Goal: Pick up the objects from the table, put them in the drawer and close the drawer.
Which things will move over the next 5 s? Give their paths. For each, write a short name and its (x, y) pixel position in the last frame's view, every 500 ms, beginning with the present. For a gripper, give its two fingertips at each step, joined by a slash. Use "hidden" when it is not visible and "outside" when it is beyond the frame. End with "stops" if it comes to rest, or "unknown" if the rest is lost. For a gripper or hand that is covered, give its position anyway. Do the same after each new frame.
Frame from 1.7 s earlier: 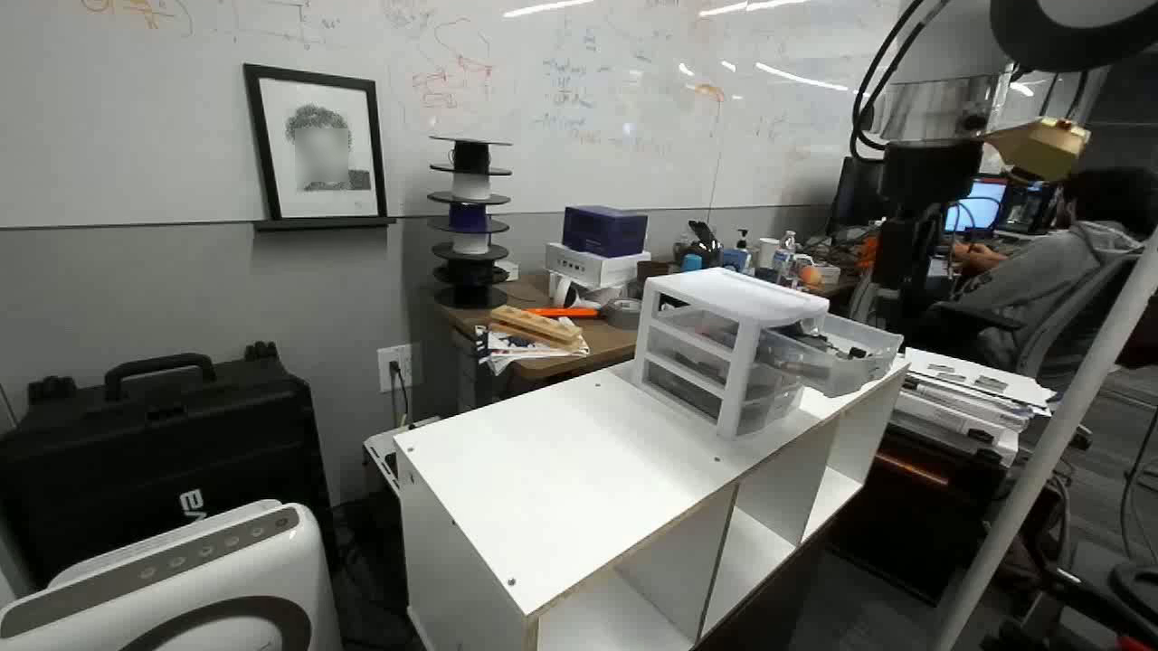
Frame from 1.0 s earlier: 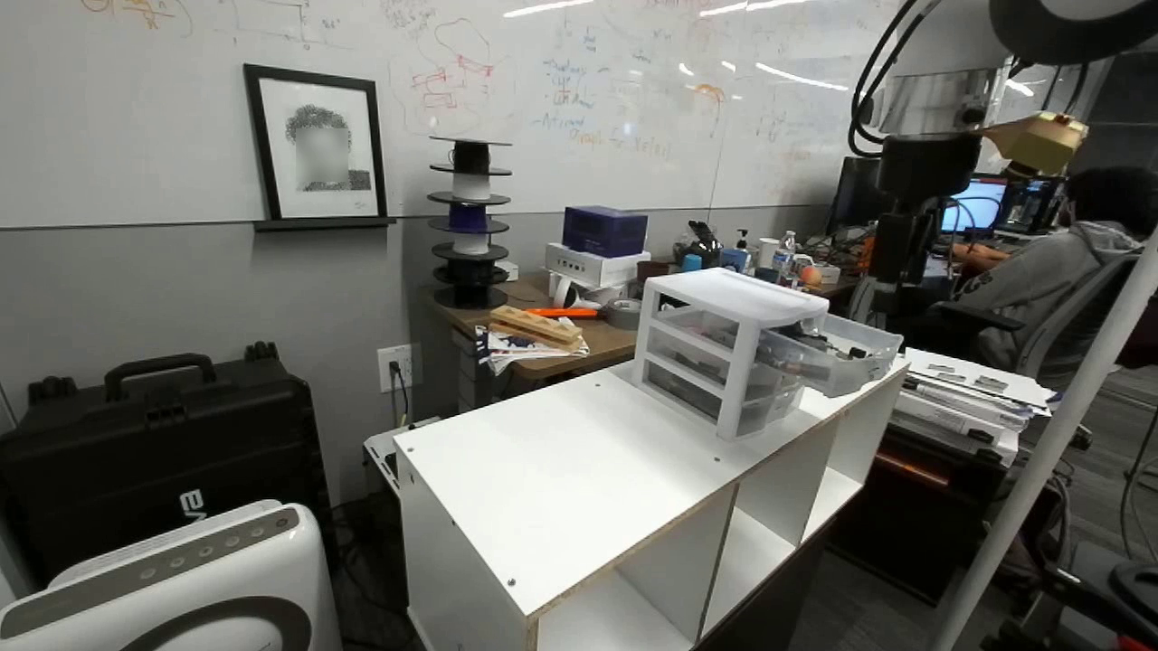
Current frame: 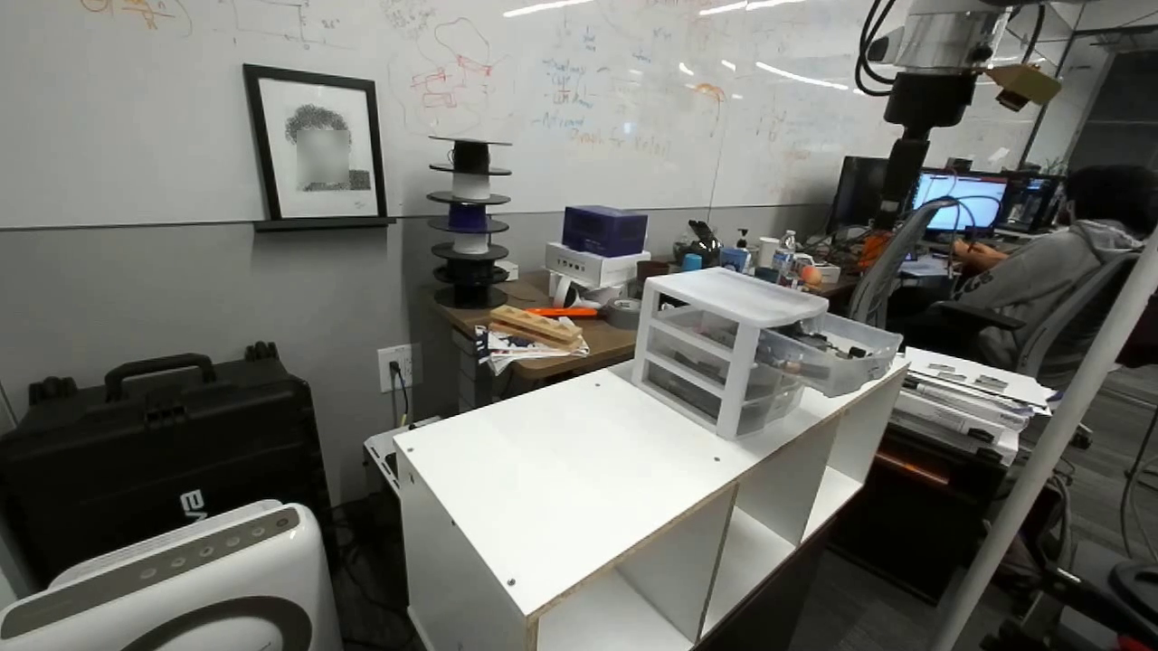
gripper: (890, 212)/(883, 231) (828, 271)/(831, 286) (814, 293)/(831, 311) (823, 316)/(839, 338) (820, 344)/(823, 365) (849, 338)/(838, 357) (841, 351)/(811, 360) (848, 353)/(811, 358) (841, 357)/(801, 361) (830, 356)/(791, 361) (834, 369)/(812, 371)

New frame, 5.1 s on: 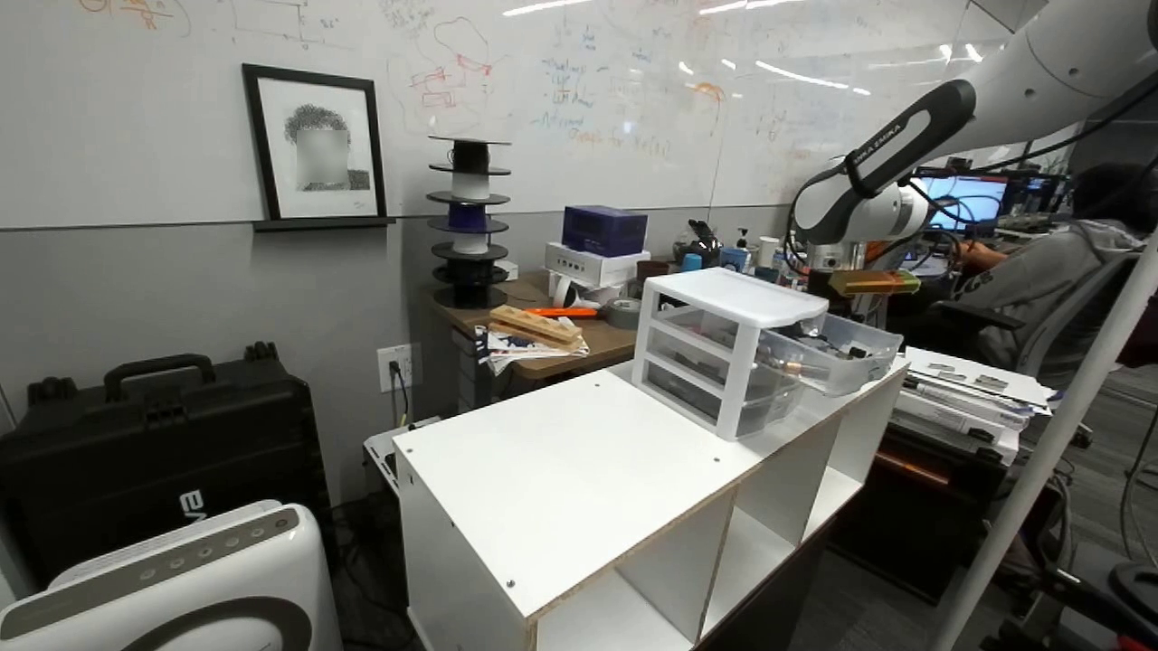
small plastic bag of parts: hidden hidden hidden (831, 267) (842, 262) (818, 287) (806, 319) (820, 335) stops
gripper: (830, 367)/(815, 369) (809, 350)/(806, 351) (803, 301)/(799, 302) (849, 276)/(846, 278) (877, 262)/(874, 264) (820, 302)/(819, 304) (811, 324)/(812, 327) (839, 351)/(842, 354) (849, 339)/(853, 342) (844, 323)/(872, 342) (835, 289)/(866, 317)

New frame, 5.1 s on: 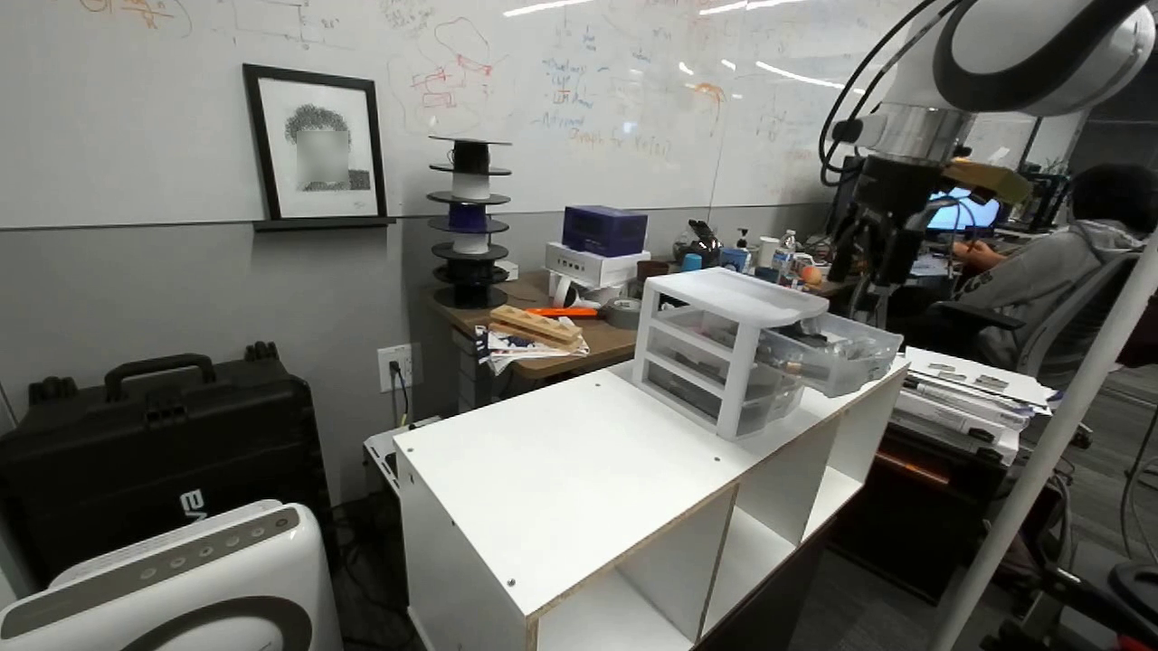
gripper: (835, 282)/(862, 310) (851, 255)/(857, 276) (834, 284)/(848, 304) (813, 319)/(828, 339) (806, 341)/(821, 359) (787, 354)/(801, 372) (788, 359)/(801, 378) (791, 374)/(799, 386) (791, 373)/(796, 382) (806, 342)/(811, 350) (820, 287)/(822, 297)

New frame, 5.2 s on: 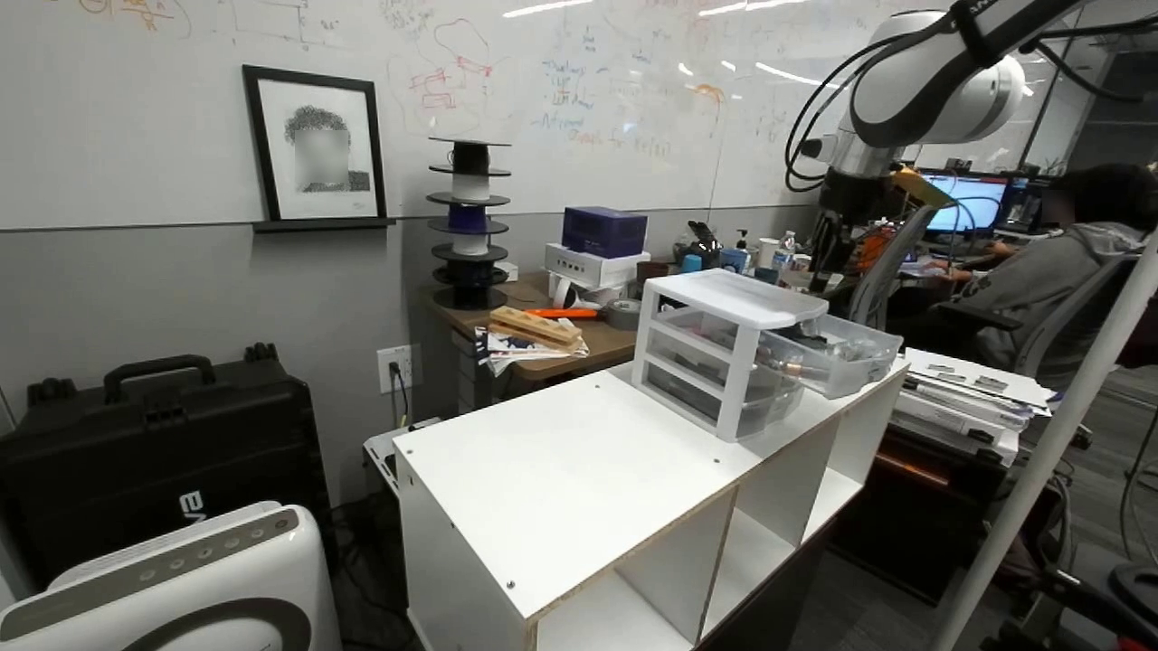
clear plastic packet: (809, 282) (809, 280) (839, 266) (858, 303) (858, 333) (850, 338) (837, 338) (825, 337) (829, 338) stops
gripper: (813, 280)/(817, 291) (810, 279)/(821, 291) (841, 260)/(858, 273) (857, 302)/(880, 316) (860, 338)/(886, 351) (857, 338)/(884, 350) (840, 338)/(866, 350) (814, 334)/(846, 349) (813, 327)/(873, 349) (805, 289)/(860, 313) (813, 229)/(847, 254)

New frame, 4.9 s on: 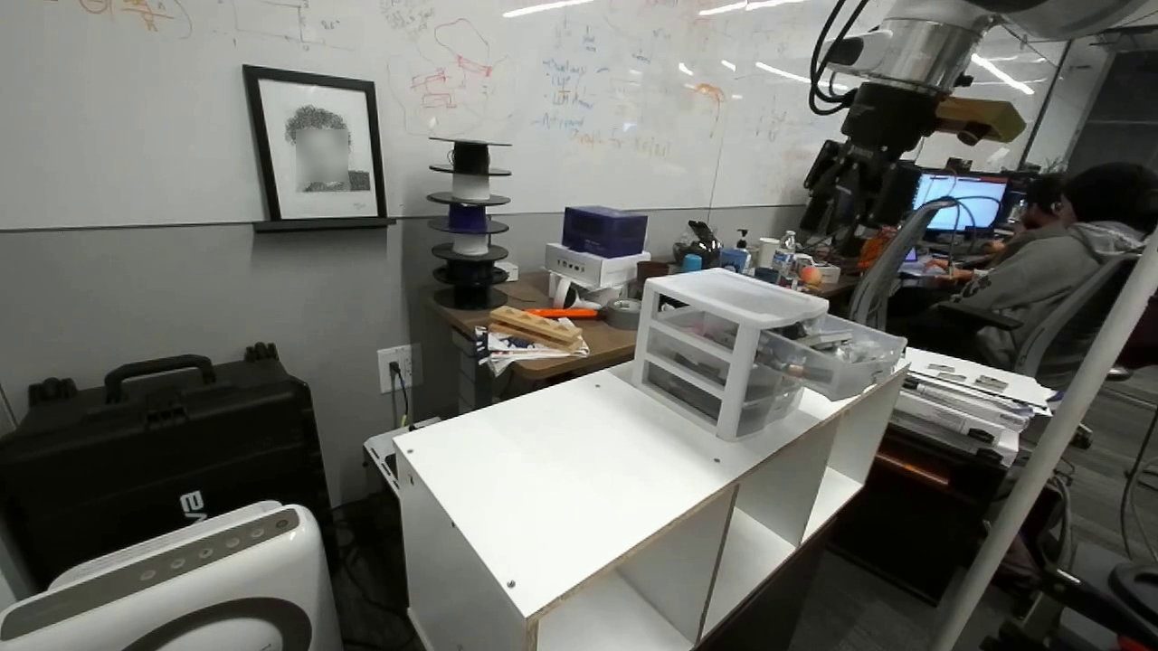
clear plastic drawer: (832, 353) (832, 353) (832, 353) (832, 353) (832, 353) (826, 350) (793, 339) (760, 328) (736, 320) stops
gripper: (808, 231)/(845, 257) (873, 250)/(888, 279) (960, 280)/(967, 311) (1012, 326)/(1002, 359) (998, 378)/(982, 401) (933, 399)/(929, 403) (863, 373)/(859, 376) (820, 355)/(815, 358) (825, 357)/(817, 362) (892, 318)/(871, 341) (929, 247)/(913, 273)

